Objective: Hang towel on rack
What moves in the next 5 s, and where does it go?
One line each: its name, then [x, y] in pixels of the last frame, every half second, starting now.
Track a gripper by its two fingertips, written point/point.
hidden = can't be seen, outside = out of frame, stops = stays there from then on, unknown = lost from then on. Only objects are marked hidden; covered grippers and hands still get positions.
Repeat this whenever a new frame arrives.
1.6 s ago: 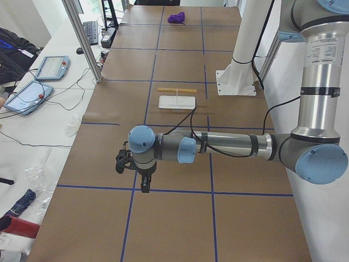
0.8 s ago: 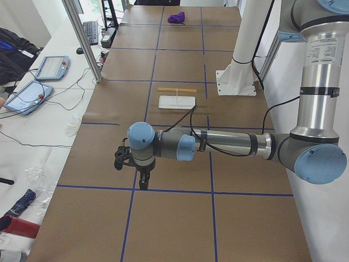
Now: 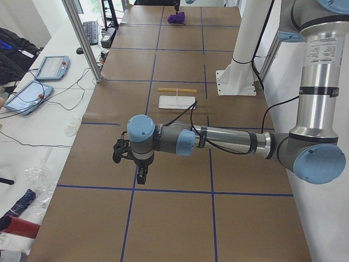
purple towel: [176, 18] [175, 18] [175, 19] [174, 19] [161, 9] [154, 17] [147, 27] [141, 36] hidden hidden hidden
robot's left gripper: [143, 180]/[147, 161] [143, 178]/[147, 159] [143, 177]/[147, 158] [142, 174]/[146, 155] [134, 163]/[141, 145] [124, 142]/[135, 127] [124, 121]/[131, 106] [129, 93]/[130, 77] [140, 73]/[140, 57] [151, 60]/[152, 45] [154, 56]/[154, 42]
robot's right gripper: [177, 16]/[176, 11] [180, 22]/[178, 17] [180, 22]/[179, 18] [177, 20]/[177, 19] [165, 10]/[165, 10] [148, 14]/[148, 14] [142, 32]/[141, 31] [146, 38]/[146, 37] [157, 45]/[156, 44] [164, 50]/[164, 49] [167, 51]/[167, 50]

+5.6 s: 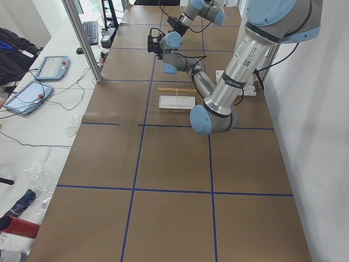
purple towel: [166, 48] [166, 48] [166, 49] [165, 56] [164, 63] [166, 66] [163, 61] [166, 63] [170, 67] [175, 70] [176, 78]
robot's left gripper: [158, 55]/[158, 43] [160, 53]/[161, 45] [162, 50]/[162, 49] [162, 50]/[162, 50] [162, 51]/[162, 50] [161, 50]/[161, 50] [160, 46]/[160, 46] [164, 43]/[164, 43] [171, 50]/[171, 49] [174, 58]/[174, 57] [174, 70]/[174, 70]
robot's right gripper: [168, 50]/[168, 49] [169, 50]/[168, 49] [169, 50]/[168, 49] [169, 50]/[168, 49] [173, 52]/[167, 45] [179, 44]/[171, 36] [181, 32]/[173, 24] [176, 16]/[169, 9] [177, 8]/[173, 1] stops

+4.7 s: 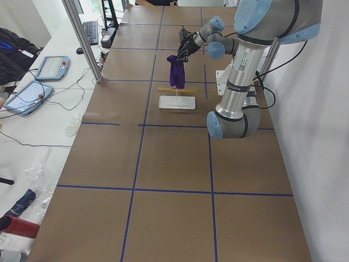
purple towel: [177, 71] [176, 81] [176, 88] [176, 94] [176, 99] stops
robot's left gripper: [174, 61]/[174, 61] [173, 75]/[173, 75] [172, 90]/[171, 89] [171, 95]/[170, 91] [168, 92]/[168, 83] [153, 92]/[157, 83] [138, 114]/[146, 104] [128, 168]/[138, 152] [146, 194]/[152, 174] [147, 194]/[151, 174] [146, 192]/[150, 172]

